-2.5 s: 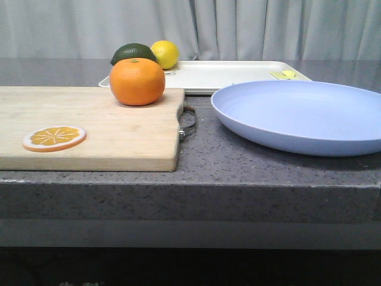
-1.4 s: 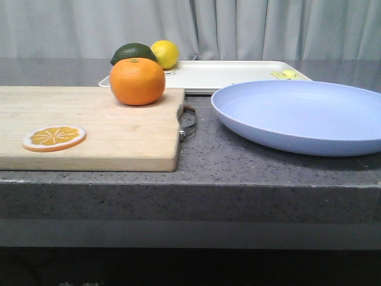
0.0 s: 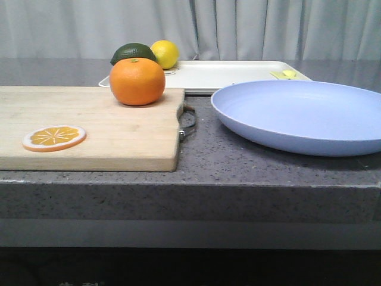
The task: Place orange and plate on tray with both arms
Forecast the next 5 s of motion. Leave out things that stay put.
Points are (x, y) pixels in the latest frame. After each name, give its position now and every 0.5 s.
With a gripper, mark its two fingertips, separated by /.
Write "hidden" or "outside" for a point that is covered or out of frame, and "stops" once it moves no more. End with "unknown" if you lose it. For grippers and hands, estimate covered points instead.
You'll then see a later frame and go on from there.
whole orange: (137, 82) (137, 82) (137, 82) (137, 82) (136, 82) (155, 72) (250, 65) (287, 78) (304, 96) stops
robot's left gripper: outside outside outside (89, 8)/(132, 16) (125, 70)/(161, 81) (137, 80)/(168, 90) (238, 50)/(276, 59) (289, 93)/(334, 109) (282, 47)/(340, 56) outside outside

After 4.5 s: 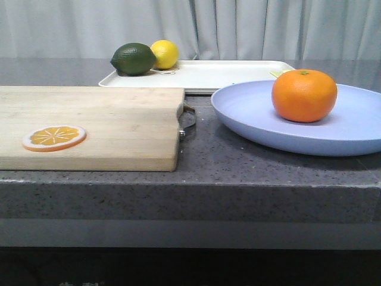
whole orange: (304, 96) (304, 96) (304, 96) (304, 96) (304, 96) (295, 94) (291, 92) (277, 59) (242, 30) (218, 39) (215, 50)
light blue plate: (308, 117) (308, 117) (308, 117) (308, 117) (308, 117) (300, 116) (296, 113) (281, 79) (245, 46) (218, 52) (215, 61)
robot's right gripper: outside outside outside outside outside outside outside outside (315, 40)/(318, 42) (272, 68)/(274, 70) (270, 74)/(273, 76)

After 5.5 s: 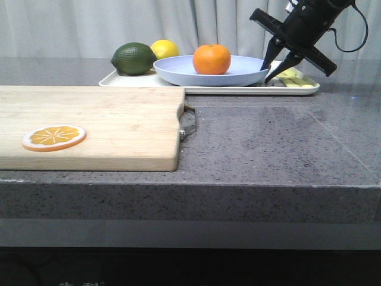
robot's right gripper: (269, 73)/(274, 77) (264, 56)/(285, 73) outside outside outside outside outside outside stops

